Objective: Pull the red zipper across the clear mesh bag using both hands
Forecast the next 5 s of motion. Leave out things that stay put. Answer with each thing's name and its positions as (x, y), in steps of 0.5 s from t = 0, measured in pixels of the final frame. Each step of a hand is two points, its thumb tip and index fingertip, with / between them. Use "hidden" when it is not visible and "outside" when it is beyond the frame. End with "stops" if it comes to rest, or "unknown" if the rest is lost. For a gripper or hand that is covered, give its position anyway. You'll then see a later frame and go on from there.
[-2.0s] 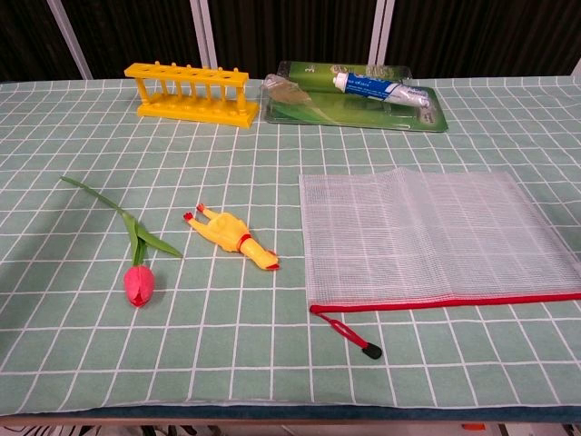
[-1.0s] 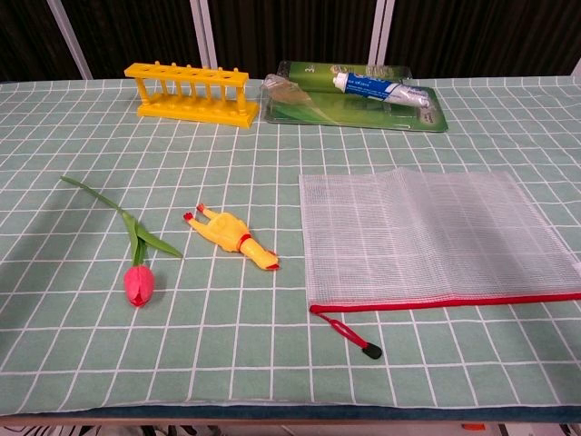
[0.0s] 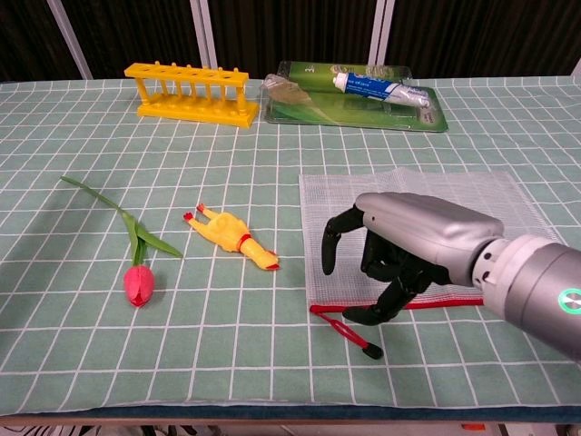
clear mesh bag with red zipper: (431, 238) (431, 238) (431, 238) (431, 238) (431, 238) (431, 238) (431, 238) (431, 238) (431, 238) (433, 235) (437, 220)
right robot hand: (346, 313)/(328, 272) (348, 343)/(336, 298) (349, 347)/(343, 308) (348, 351)/(345, 315) (357, 343)/(359, 317) (360, 338)/(361, 321) (361, 335)/(363, 323) (363, 332)/(364, 324) (362, 323)/(363, 314) (354, 264)/(353, 255) (339, 149)/(338, 140)

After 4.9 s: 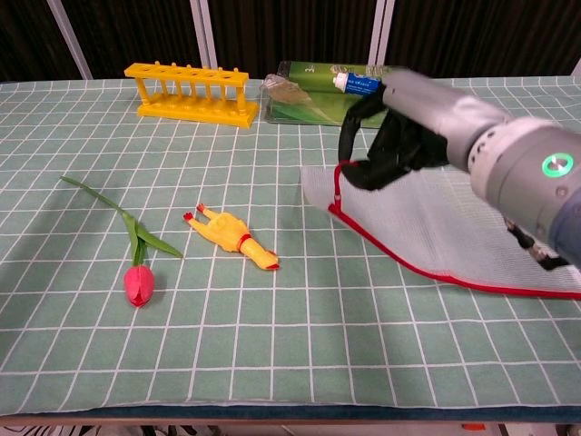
clear mesh bag with red zipper: (442, 224) (418, 204) (408, 196) (409, 196) (410, 196) (411, 197) (411, 197) (411, 196) (409, 188) (392, 169) (371, 148)
left robot hand: outside (83, 84)/(95, 0) (168, 79)/(192, 10) (257, 94)/(283, 59) (291, 103)/(308, 81) (301, 106)/(312, 90) (318, 113)/(327, 96) (321, 105)/(326, 94) (322, 91)/(325, 79) (328, 69)/(330, 58) (333, 47)/(335, 35)
right robot hand: (345, 168)/(344, 160) (316, 71)/(316, 61) (312, 35)/(313, 26) (325, 32)/(326, 23) (341, 31)/(343, 22) (350, 35)/(352, 25) (355, 38)/(357, 28) (359, 37)/(360, 27) (366, 37)/(369, 27) (392, 56)/(395, 46) (409, 72)/(411, 62)

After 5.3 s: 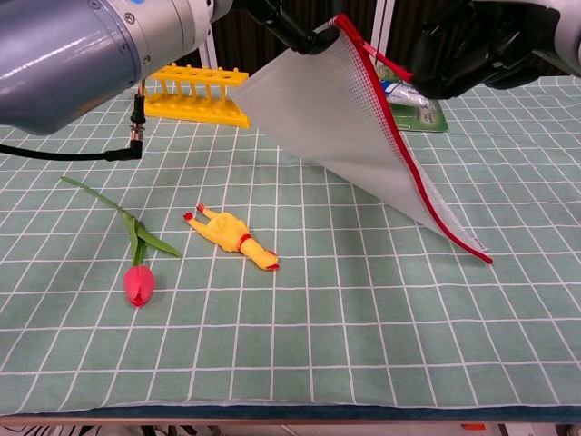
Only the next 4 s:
clear mesh bag with red zipper: (358, 134) (356, 96) (357, 72) (364, 74) (370, 87) (365, 222) stops
left robot hand: (336, 33)/(337, 22) (349, 5)/(351, 1) outside outside (180, 14)/(204, 0) (149, 42)/(168, 0) (45, 97)/(50, 0) outside outside
right robot hand: (414, 81)/(417, 70) (447, 78)/(450, 67) (529, 53)/(534, 42) outside outside outside outside outside outside

